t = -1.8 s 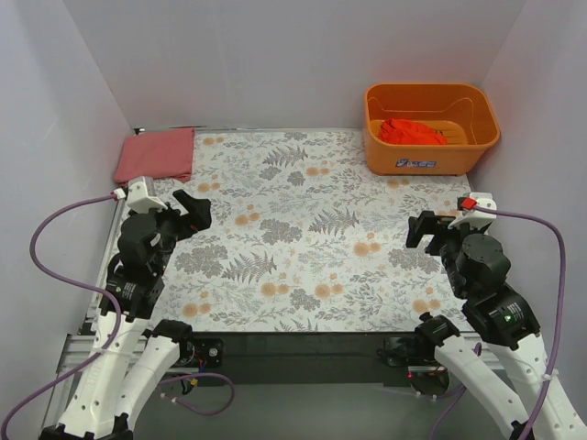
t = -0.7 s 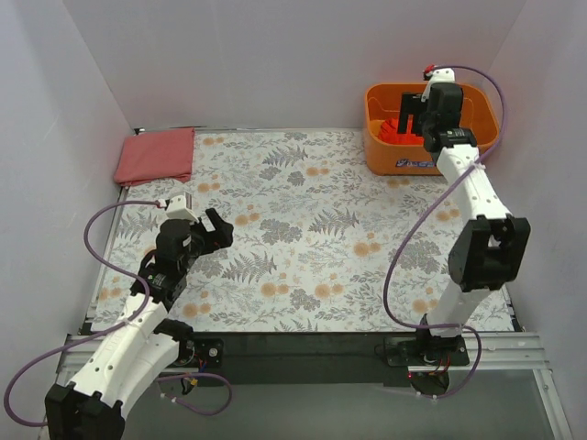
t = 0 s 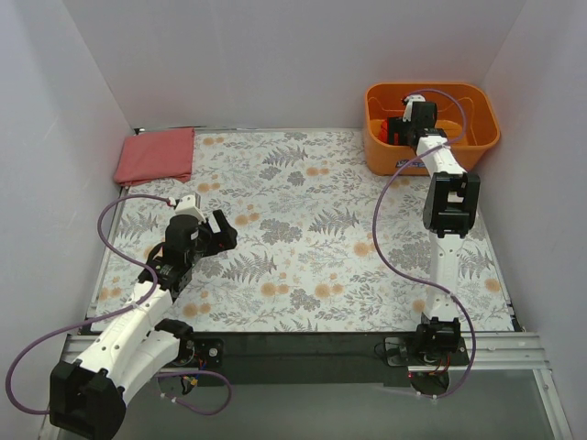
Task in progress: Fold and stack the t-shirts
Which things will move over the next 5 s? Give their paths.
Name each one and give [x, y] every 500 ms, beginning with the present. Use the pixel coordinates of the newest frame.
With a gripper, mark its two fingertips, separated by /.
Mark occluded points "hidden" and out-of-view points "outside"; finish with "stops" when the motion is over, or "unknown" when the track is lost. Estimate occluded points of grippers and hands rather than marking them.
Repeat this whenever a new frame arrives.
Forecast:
orange t-shirt: [411, 134] [409, 134] [408, 127] [407, 106] [379, 124] [304, 235] [289, 254] [288, 255] [288, 255] [285, 247] [257, 236]
robot's left gripper: [208, 237]/[236, 231] [209, 237]/[237, 231] [209, 237]/[237, 230] [208, 234]/[236, 228] [205, 229]/[233, 224] [198, 226]/[226, 220] [201, 230]/[229, 222] [219, 266]/[243, 253] [228, 276]/[245, 265] [223, 234]/[227, 232] [219, 157]/[241, 150]
robot's right gripper: [391, 145]/[415, 143] [403, 145]/[403, 145] [405, 126]/[405, 126] [414, 85]/[414, 85] [417, 47]/[417, 47] [273, 194]/[282, 180] [312, 242]/[328, 232] [322, 264]/[338, 255] [323, 272]/[338, 263] [327, 281]/[327, 281] [269, 304]/[274, 292]

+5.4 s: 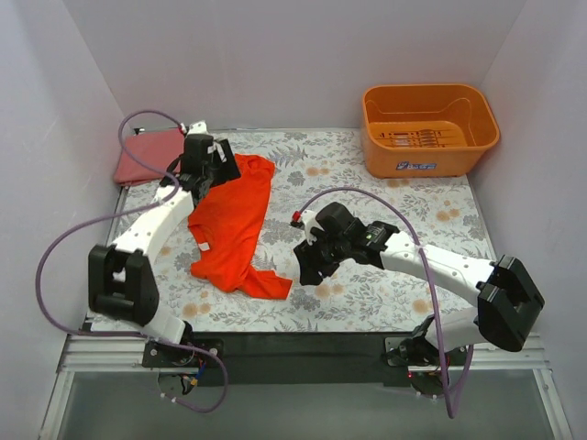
orange t-shirt: [233, 227] [233, 227] [233, 227] [234, 226] [241, 216] [238, 220] [238, 220] [238, 220] [244, 222] [250, 224] [256, 226]
robot's left gripper: [211, 177]/[236, 168] [188, 256]/[210, 239] [191, 269]/[209, 249] [198, 270]/[216, 251] [208, 259]/[210, 257] [199, 193]/[202, 190] [242, 191]/[261, 187] [200, 229]/[223, 214] [207, 246]/[221, 236] [222, 229]/[224, 228] [299, 245]/[311, 244]
robot's right gripper: [299, 283]/[310, 272] [298, 293]/[306, 284] [283, 293]/[291, 283] [267, 295]/[275, 283] [277, 291]/[277, 291] [290, 281]/[294, 272] [308, 277]/[319, 266] [299, 278]/[309, 268] [294, 285]/[302, 275] [295, 286]/[304, 276] [325, 260]/[338, 252]

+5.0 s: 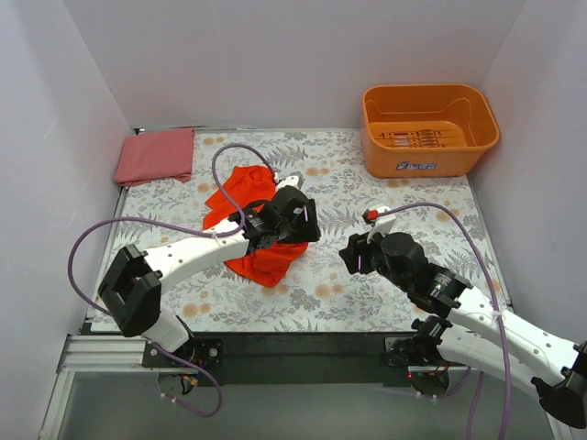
orange t-shirt: [256, 226] [256, 226] [256, 226] [255, 226] [258, 228] [268, 232] [271, 233] [275, 232] [284, 230] stops
robot's left gripper: [299, 235]/[319, 233] [241, 250]/[257, 241] [231, 259]/[244, 251] [233, 262]/[242, 257] stops
robot's right gripper: [339, 252]/[355, 245] [290, 256]/[302, 246] [254, 263]/[262, 251] [267, 256]/[267, 256] [318, 272]/[318, 272] [326, 261]/[340, 255] [300, 244]/[313, 237] [307, 225]/[307, 225] [355, 210]/[367, 209] [335, 244]/[347, 241] [331, 254]/[344, 251]

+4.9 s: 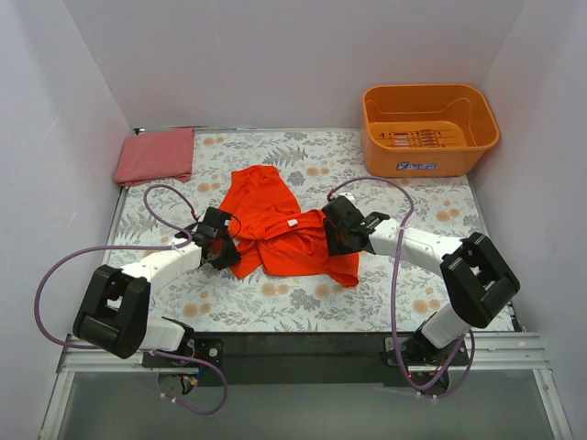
orange t-shirt: [284, 230] [284, 230] [285, 230] [287, 229] [289, 229] [300, 228] [316, 233] stops
robot's left gripper: [233, 263]/[239, 260] [235, 265]/[241, 261] [235, 265]/[241, 262] [235, 265]/[239, 263] [235, 266]/[239, 263] [235, 266]/[237, 265] [219, 264]/[221, 263] [212, 259]/[222, 252] [230, 284]/[242, 278] [232, 285]/[241, 281] [230, 279]/[232, 277]
robot's right gripper: [332, 250]/[345, 248] [335, 250]/[343, 249] [344, 249]/[344, 249] [349, 246]/[351, 246] [349, 248]/[349, 248] [407, 240]/[407, 240] [430, 240]/[430, 240] [419, 252]/[419, 252] [416, 249]/[416, 249] [415, 248]/[415, 248] [411, 251]/[411, 251]

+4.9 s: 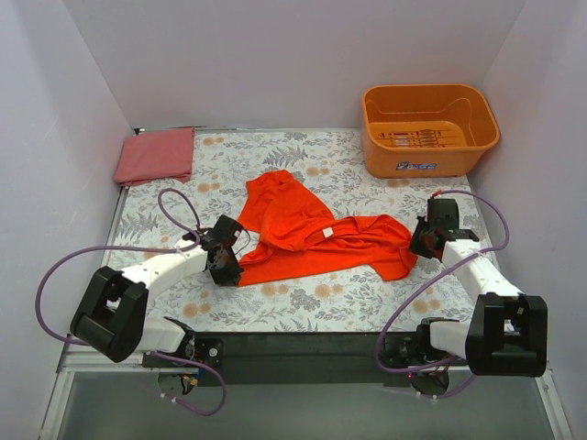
orange t-shirt: [317, 234] [306, 231] [307, 236] [307, 236] [307, 236] [306, 234] [295, 209] [293, 146] [292, 209] [290, 270] [291, 265]
robot's left gripper: [235, 283]/[237, 282] [200, 257]/[202, 256] [203, 254]/[205, 253] [204, 251]/[206, 250] [205, 252]/[207, 251] [205, 251]/[207, 250] [195, 177]/[197, 175] [110, 116]/[113, 114] [127, 131]/[130, 130] [197, 194]/[200, 193] [204, 187]/[206, 186]
robot's right gripper: [413, 249]/[413, 249] [408, 259]/[408, 259] [409, 265]/[417, 267] [400, 276]/[416, 281] [395, 283]/[408, 286] [396, 283]/[396, 283] [410, 180]/[410, 180] [510, 122]/[510, 122] [504, 140]/[504, 140] [404, 181]/[404, 181] [394, 183]/[394, 183]

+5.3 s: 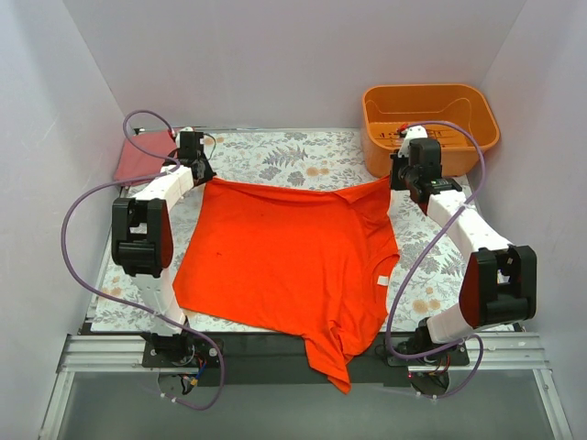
robot's left gripper: [204, 178]/[206, 178] [203, 175]/[205, 174] [191, 178]/[206, 170] [198, 246]/[203, 243] [195, 254]/[199, 251] [192, 253]/[205, 243] [199, 245]/[215, 236] stops
robot's right gripper: [392, 176]/[392, 176] [386, 177]/[386, 177] [379, 182]/[392, 183] [385, 243]/[390, 245] [394, 228]/[399, 231] [377, 227]/[387, 229] [322, 319]/[333, 311] [299, 338]/[309, 327] [310, 336]/[311, 335] [296, 334]/[296, 334] [283, 313]/[288, 309]

